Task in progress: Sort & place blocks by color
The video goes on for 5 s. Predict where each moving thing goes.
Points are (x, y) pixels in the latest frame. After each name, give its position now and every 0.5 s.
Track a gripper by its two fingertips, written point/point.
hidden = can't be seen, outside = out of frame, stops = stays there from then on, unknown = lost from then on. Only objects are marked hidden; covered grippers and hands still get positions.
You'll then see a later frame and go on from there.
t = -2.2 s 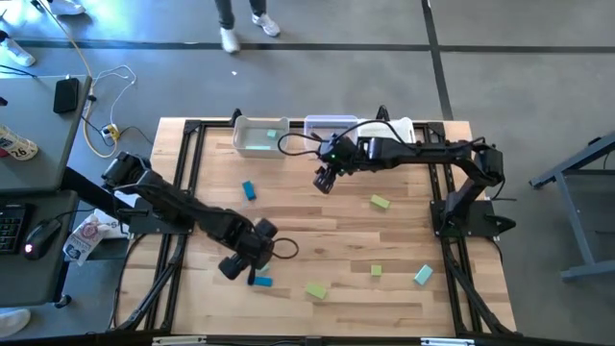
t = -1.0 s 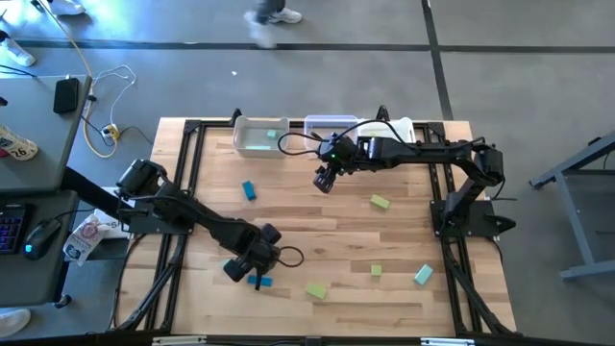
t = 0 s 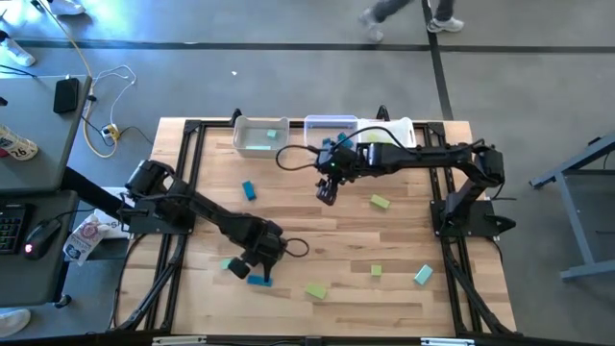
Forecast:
teal block: hidden hidden (299, 210) (296, 168) (279, 125) (271, 123) hidden hidden hidden hidden hidden
robot's left gripper: (265, 253)/(262, 257) (277, 239)/(274, 244) (292, 213)/(289, 219) (296, 163)/(295, 169) (273, 122)/(275, 128) (264, 124)/(266, 129) (260, 136)/(262, 141) (260, 135)/(263, 142) (260, 136)/(263, 143) (259, 130)/(262, 137) (269, 137)/(271, 145)
robot's right gripper: (316, 185)/(321, 174) (323, 194)/(325, 181) (329, 183)/(332, 170) (336, 157)/(341, 145) (341, 147)/(346, 135) (344, 140)/(351, 130) (342, 142)/(350, 132) (341, 147)/(348, 137) (347, 151)/(355, 142) (348, 157)/(356, 148) (348, 173)/(354, 164)

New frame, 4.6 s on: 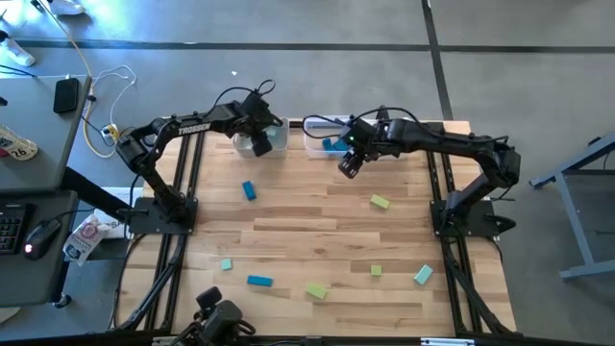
robot's left gripper: (261, 129)/(264, 136) (272, 140)/(274, 148) (280, 149)/(281, 157) (281, 161)/(281, 170) (284, 171)/(284, 179) (284, 164)/(285, 172) (283, 156)/(284, 164) (287, 161)/(287, 170) (281, 155)/(282, 163) stops
robot's right gripper: (347, 159)/(355, 150) (348, 177)/(355, 167) (364, 190)/(371, 180) (370, 204)/(377, 194) (372, 205)/(378, 194) (373, 207)/(380, 197) (374, 205)/(380, 195) (376, 209)/(381, 199) (381, 207)/(383, 203) (374, 195)/(377, 191) (369, 135)/(373, 131)

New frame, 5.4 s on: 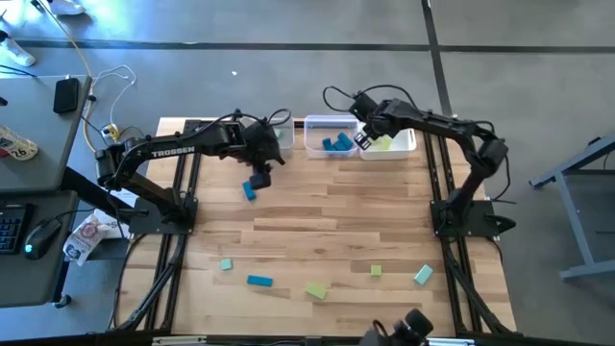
robot's left gripper: (271, 159)/(272, 168) (262, 169)/(264, 177) (252, 177)/(257, 184) (250, 178)/(257, 182) (254, 196)/(258, 204) (252, 228)/(254, 238) (255, 250)/(254, 263) (256, 270)/(255, 283) (255, 273)/(254, 286) (258, 274)/(258, 278) (274, 250)/(274, 255)
robot's right gripper: (373, 128)/(377, 125) (375, 137)/(379, 133) (377, 140)/(385, 131) (374, 131)/(384, 123) (372, 132)/(381, 124) (370, 131)/(380, 124) (368, 130)/(378, 122) (367, 132)/(376, 124) (367, 132)/(376, 124) (352, 161)/(357, 151) (348, 185)/(349, 174)

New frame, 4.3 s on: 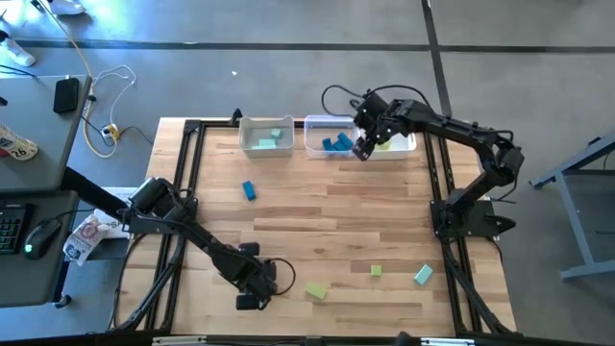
long blue block: hidden hidden (295, 226) (310, 185) (320, 139) (316, 123) (316, 126) (316, 135) (315, 141) stops
robot's left gripper: (256, 274)/(256, 282) (267, 262)/(267, 267) (287, 227)/(287, 231) (305, 185)/(306, 190) (316, 142)/(318, 145) (313, 120)/(315, 124) (314, 130)/(316, 134) (314, 132)/(317, 138) (313, 131)/(317, 138) (315, 133)/(318, 142) (303, 161)/(305, 171)
robot's right gripper: (359, 147)/(366, 138) (348, 178)/(350, 167) (348, 190)/(349, 178) (349, 185)/(351, 173) (346, 175)/(349, 163) (342, 165)/(346, 153) (347, 163)/(353, 152) (362, 198)/(368, 187) (370, 226)/(375, 214) (377, 255)/(378, 241) (376, 268)/(376, 253)

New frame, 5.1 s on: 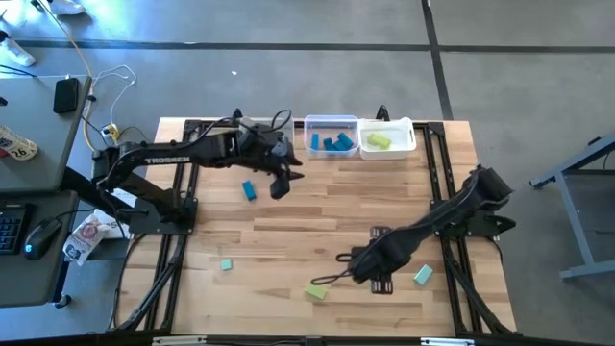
robot's left gripper: (302, 164)/(303, 174) (297, 172)/(298, 182) (294, 176)/(295, 186) (273, 187)/(273, 198) (258, 207)/(256, 217) (248, 225)/(245, 236) (239, 230)/(237, 241) (247, 206)/(246, 217) (247, 178)/(248, 189) (246, 187)/(247, 197) (244, 199)/(245, 209)
robot's right gripper: (376, 271)/(376, 256) (376, 277)/(376, 263) (375, 278)/(376, 265) (373, 268)/(374, 262) (360, 228)/(362, 222) (361, 175)/(365, 170) (372, 139)/(376, 134) (383, 129)/(387, 126) (385, 132)/(389, 128) (383, 139)/(387, 135) (382, 138)/(392, 129)

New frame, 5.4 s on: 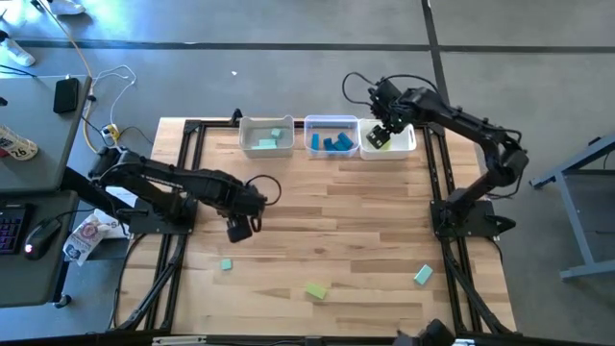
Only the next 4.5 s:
teal cube: (226, 264) (226, 264) hidden hidden hidden hidden hidden (251, 219) (261, 181) (260, 144)
robot's left gripper: (237, 207)/(241, 219) (229, 229)/(232, 242) (224, 252)/(226, 265) (224, 255)/(226, 268) (226, 258)/(228, 270) (227, 257)/(229, 268) (234, 251)/(236, 258) (250, 224)/(251, 231) (262, 179)/(265, 184) (258, 134)/(262, 139)
robot's right gripper: (379, 135)/(389, 126) (375, 147)/(385, 137) (373, 149)/(383, 138) (373, 149)/(383, 138) (373, 149)/(383, 138) (372, 150)/(383, 139) (366, 175)/(374, 163) (377, 200)/(382, 186) (362, 214)/(367, 200) (351, 201)/(358, 187)

